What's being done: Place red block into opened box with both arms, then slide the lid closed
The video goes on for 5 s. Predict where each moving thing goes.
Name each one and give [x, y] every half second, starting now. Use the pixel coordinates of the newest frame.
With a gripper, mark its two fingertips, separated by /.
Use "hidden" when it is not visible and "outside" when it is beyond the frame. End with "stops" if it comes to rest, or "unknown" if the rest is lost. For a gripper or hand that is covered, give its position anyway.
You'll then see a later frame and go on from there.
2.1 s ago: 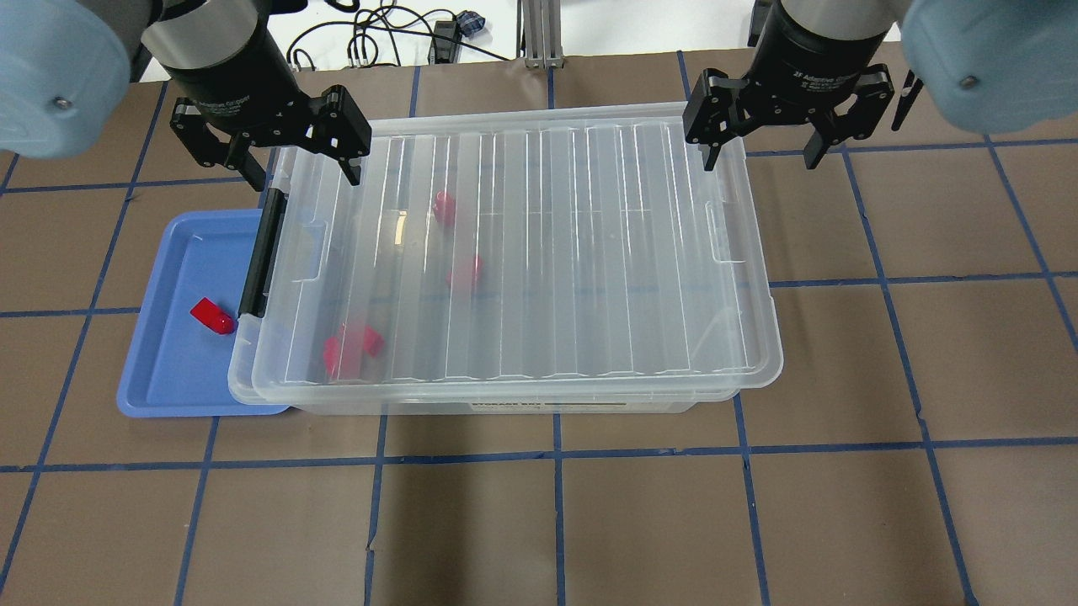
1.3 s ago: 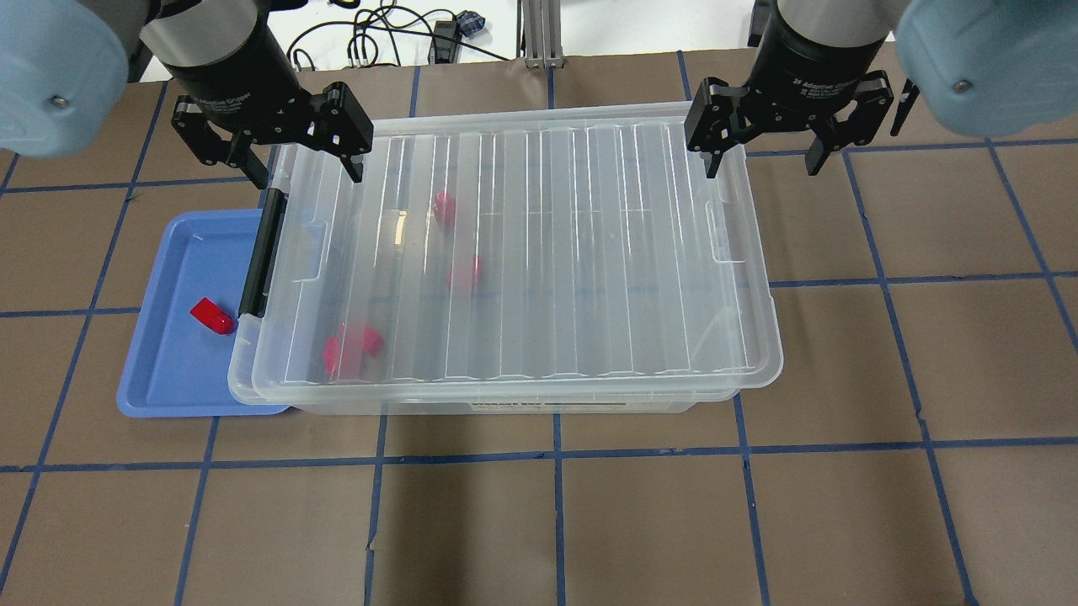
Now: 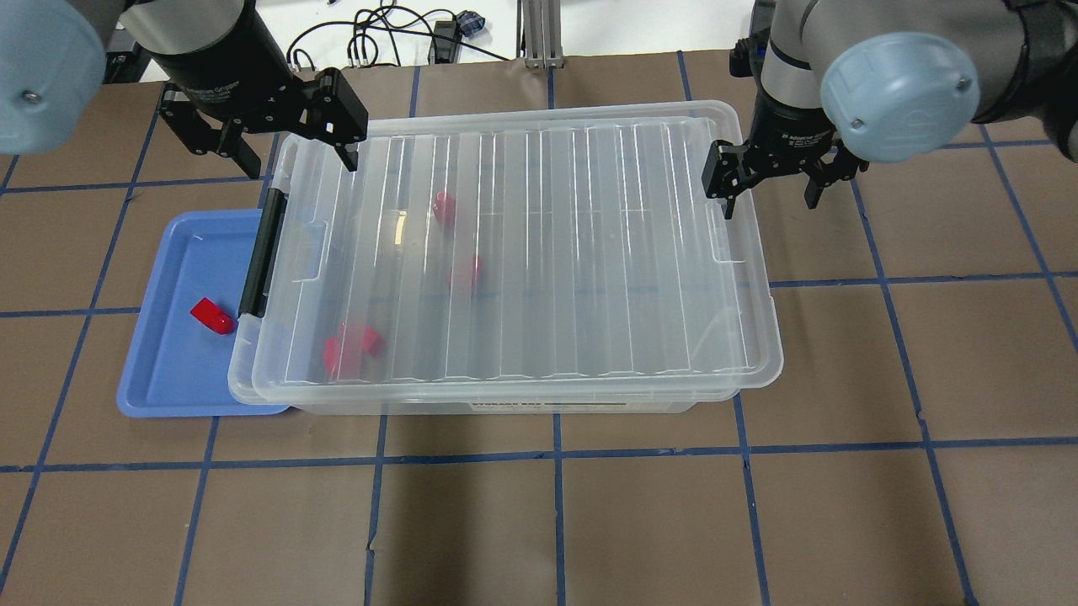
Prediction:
clear plastic lid: [507, 254] [507, 254] [507, 254] [530, 253] [560, 252] [595, 250] [638, 249] [669, 247] [679, 246] stops
robot's left gripper: [262, 172]/[351, 164] [265, 177]/[352, 169] [268, 182]/[354, 175] [252, 184]/[339, 177] [144, 194]/[227, 189] [86, 242]/[159, 234] [100, 300]/[166, 277] [137, 318]/[195, 290] [163, 302]/[216, 274] [188, 321]/[240, 294] [184, 326]/[234, 300]
robot's right gripper: [728, 212]/[805, 203] [738, 217]/[814, 206] [741, 218]/[815, 206] [748, 217]/[823, 203] [770, 213]/[845, 196] [813, 208]/[889, 191] [860, 199]/[936, 179] [890, 197]/[966, 176] [900, 197]/[976, 176] [900, 188]/[977, 167] [883, 148]/[964, 135]

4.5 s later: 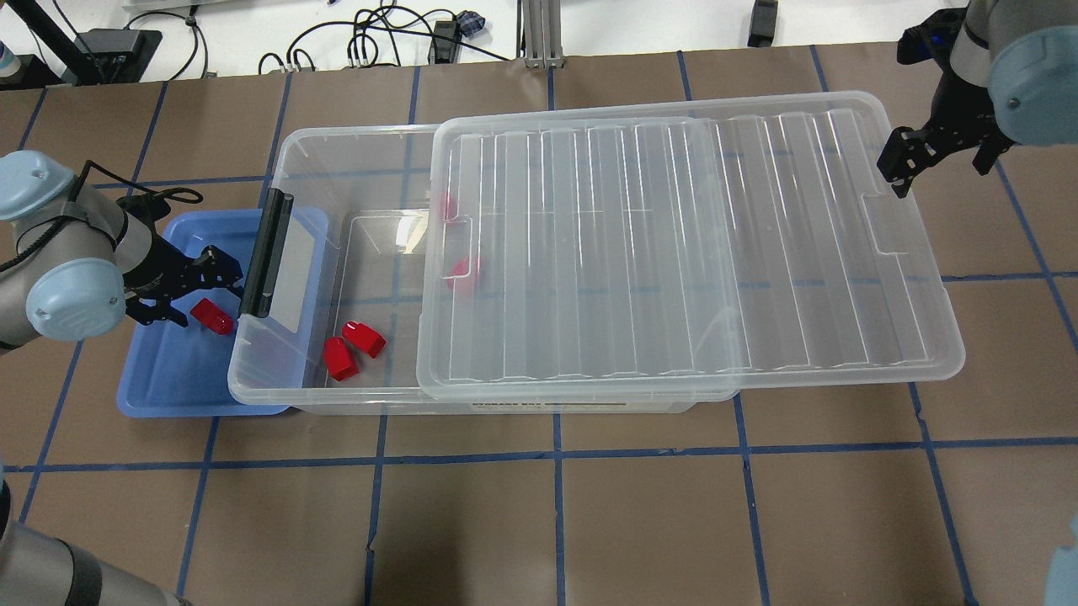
red block: [212, 315] [208, 319] [203, 322] [188, 297] [172, 271] [187, 209] [252, 214] [300, 239] [338, 257] [357, 269] [366, 275]
robot's left gripper: [188, 320]/[240, 293] [185, 326]/[235, 300] [194, 332]/[224, 316] [195, 325]/[215, 315] [165, 270]/[189, 261] [184, 213]/[212, 206] [246, 216]/[273, 211] [297, 244]/[322, 240] [334, 262]/[359, 257] [352, 273]/[375, 268] [364, 280]/[386, 277]
robot's right gripper: [901, 189]/[977, 168] [884, 150]/[965, 137] [840, 115]/[933, 114] [802, 113]/[898, 115] [779, 143]/[877, 148] stops

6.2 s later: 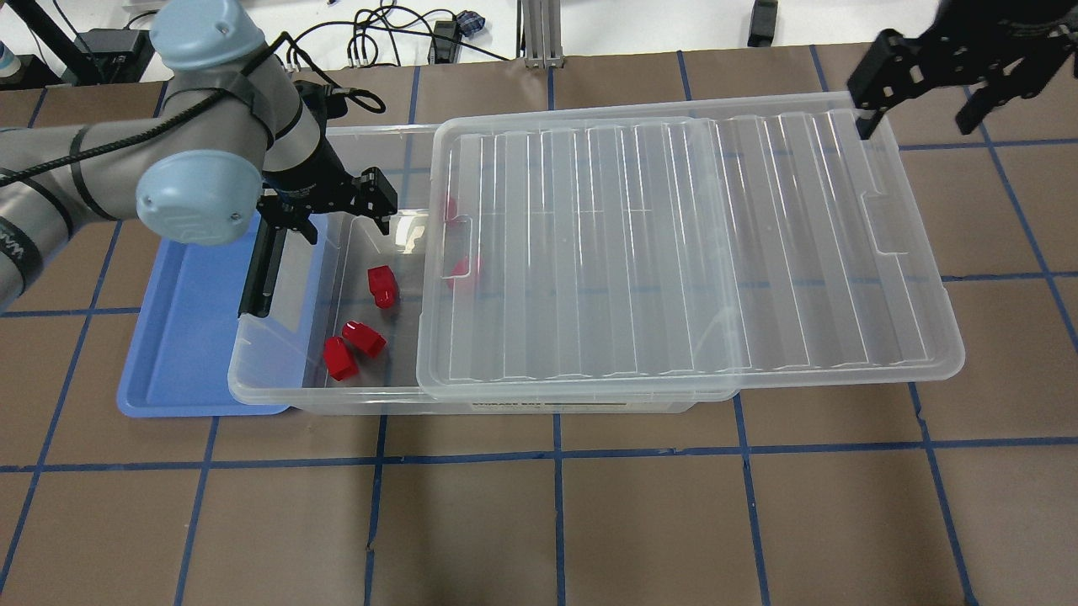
clear plastic lid: [682, 246] [682, 246] [682, 246] [669, 246] [637, 247] [609, 248] [564, 252] [525, 254] [514, 254] stops
robot's left gripper: [318, 238]/[383, 229] [287, 221]/[362, 211] [251, 203]/[335, 195] [244, 192]/[330, 183] [238, 186]/[325, 178] [237, 187]/[324, 179] [231, 189]/[319, 181] stops
robot's right gripper: [867, 133]/[961, 128] [1037, 172]/outside [994, 219]/[1074, 211] [927, 225]/[1003, 222] [881, 224]/[956, 222] [852, 225]/[927, 222] [810, 222]/[884, 220] [775, 218]/[848, 216] [764, 216]/[836, 215] [782, 157]/[862, 153] [757, 124]/[848, 123]

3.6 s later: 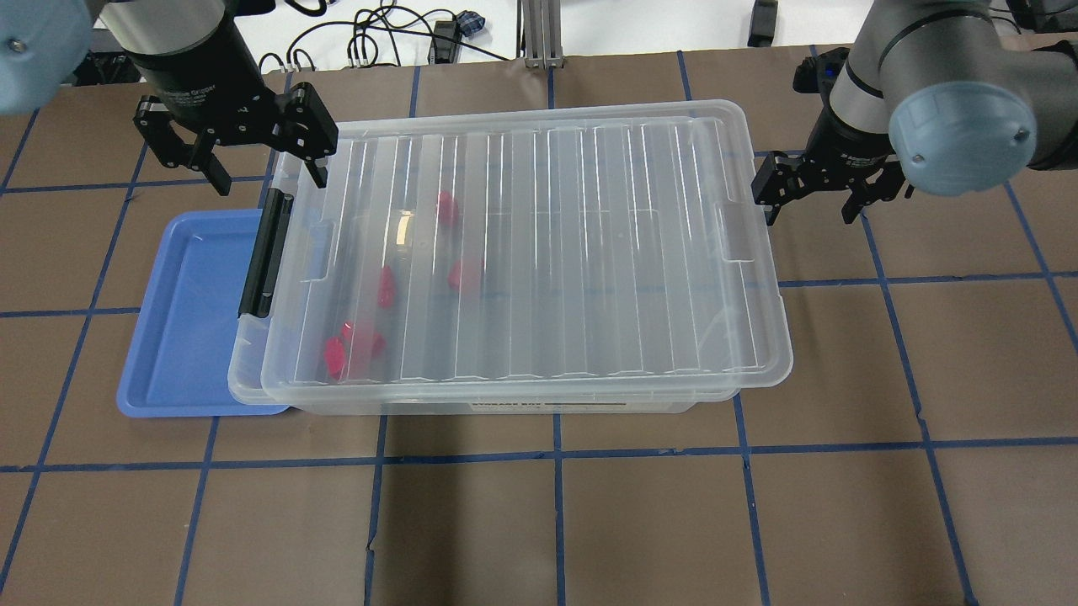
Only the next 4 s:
robot's right gripper: [769, 218]/[842, 217] [768, 207]/[841, 205] [780, 141]/[864, 137] [744, 124]/[836, 124] [717, 130]/[809, 130] stops

